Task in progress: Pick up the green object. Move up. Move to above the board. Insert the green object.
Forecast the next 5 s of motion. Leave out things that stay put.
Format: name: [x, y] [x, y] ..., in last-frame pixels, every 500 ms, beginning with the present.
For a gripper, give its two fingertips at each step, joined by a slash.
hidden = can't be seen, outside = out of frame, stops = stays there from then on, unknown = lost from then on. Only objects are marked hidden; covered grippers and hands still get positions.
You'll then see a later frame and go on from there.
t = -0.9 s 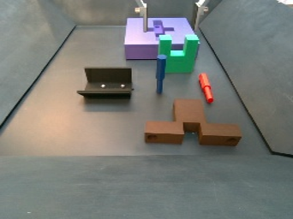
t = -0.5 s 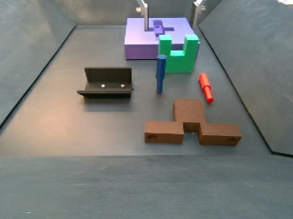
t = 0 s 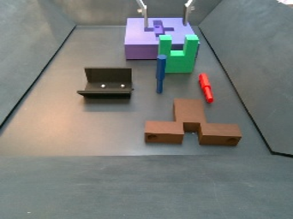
green U-shaped block: [178, 54] [178, 54] [178, 54] [178, 54] [178, 54] [176, 54] [176, 51] [180, 35] [182, 22] hidden hidden
gripper: [146, 25]/[181, 24] [146, 32]/[179, 30] [147, 37]/[178, 35] [148, 46]/[178, 44] [156, 48]/[170, 47] [154, 48]/[168, 47] [155, 45]/[168, 44] [158, 43]/[171, 42] outside outside outside

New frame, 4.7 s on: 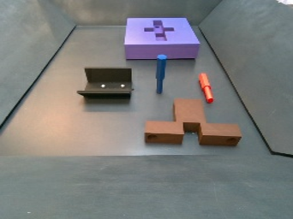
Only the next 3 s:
green U-shaped block: hidden hidden hidden [152, 0] [151, 2] [157, 7] [163, 13]
gripper: outside outside outside outside outside [138, 2]/[149, 3] [145, 6]/[156, 7]

